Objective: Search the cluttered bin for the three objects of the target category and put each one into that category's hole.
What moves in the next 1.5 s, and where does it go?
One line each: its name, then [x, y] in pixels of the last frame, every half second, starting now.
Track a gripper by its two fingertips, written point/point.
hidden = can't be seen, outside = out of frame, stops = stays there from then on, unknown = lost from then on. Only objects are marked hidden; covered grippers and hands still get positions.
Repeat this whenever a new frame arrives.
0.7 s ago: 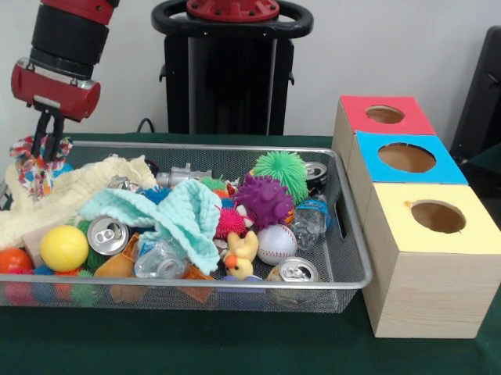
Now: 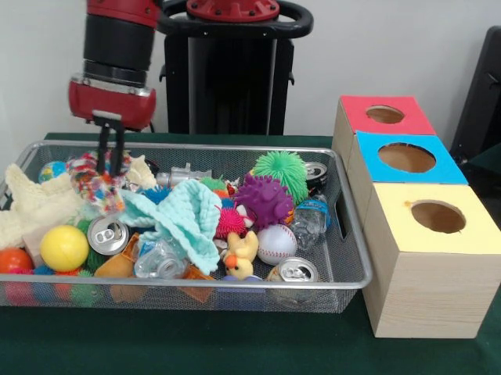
multicolored patterned cloth: [98, 181] [174, 180] [217, 167] [239, 152]
gripper: [76, 165]/[76, 165] [185, 187]/[185, 187] [223, 161]/[223, 161] [254, 132]/[254, 132]

